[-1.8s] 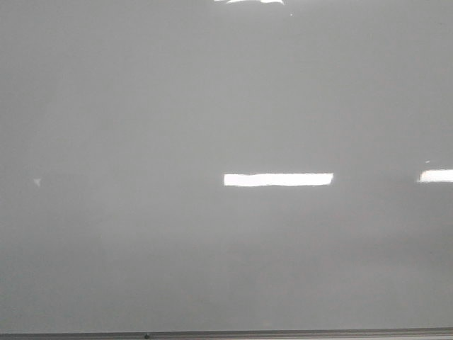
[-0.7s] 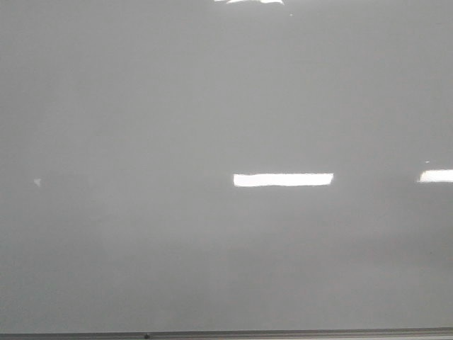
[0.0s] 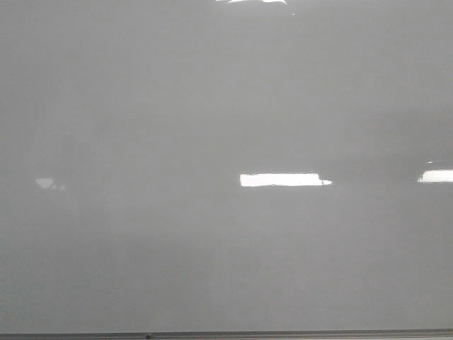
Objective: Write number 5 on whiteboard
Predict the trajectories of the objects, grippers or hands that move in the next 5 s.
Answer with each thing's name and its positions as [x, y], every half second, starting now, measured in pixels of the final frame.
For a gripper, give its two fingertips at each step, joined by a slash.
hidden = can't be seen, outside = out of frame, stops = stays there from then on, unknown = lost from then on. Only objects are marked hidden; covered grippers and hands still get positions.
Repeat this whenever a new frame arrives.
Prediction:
whiteboard marker with taped padding: hidden hidden hidden hidden hidden hidden hidden hidden [105, 147] [132, 141] [159, 135]
left gripper: outside outside outside outside outside outside outside outside [83, 184]/[97, 168] [109, 179]/[124, 163] [136, 174]/[152, 158]

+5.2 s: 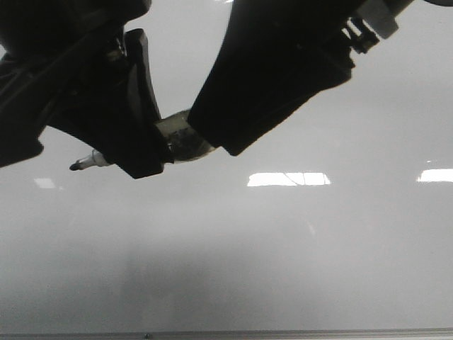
whiteboard marker with taped padding: [170, 133] [247, 110] [325, 87] [385, 64] [368, 42] [310, 16] [294, 56] [311, 123] [329, 127] [302, 86] [286, 68]
left gripper: [147, 171]/[163, 156] [154, 154]/[171, 136] [161, 137]/[179, 117] [166, 119]/[185, 97] [163, 98]/[183, 78] stops
right gripper: [207, 136]/[221, 127] [285, 112]/[295, 100] [363, 87]/[370, 73] [424, 65]/[428, 48] [406, 45]/[408, 29] [341, 21]/[338, 8] [316, 65]/[315, 50] [336, 135]/[333, 119] [355, 142]/[352, 124] [323, 99]/[322, 82] [306, 81]/[304, 64]

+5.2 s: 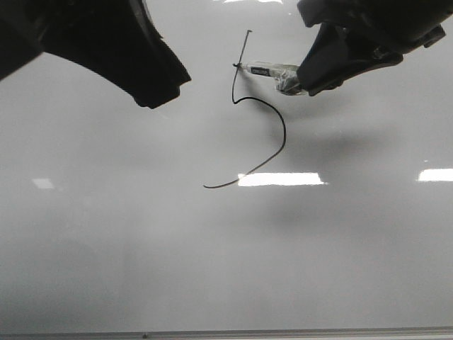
whiteboard marker with taped padding: [287, 74] [325, 35] [276, 93] [227, 83] [212, 64] [172, 58] hidden hidden hidden hidden hidden
left gripper: [162, 101]/[182, 81] [165, 102]/[185, 81] [169, 117]/[188, 67] [183, 115]/[203, 70] [186, 101]/[206, 79] [152, 91]/[169, 70] outside outside outside outside outside
right gripper: [306, 88]/[305, 70] [356, 54]/[352, 35] [327, 105]/[325, 75] [288, 99]/[285, 64] [276, 80]/[274, 45] [371, 35]/[364, 17] outside outside outside outside outside

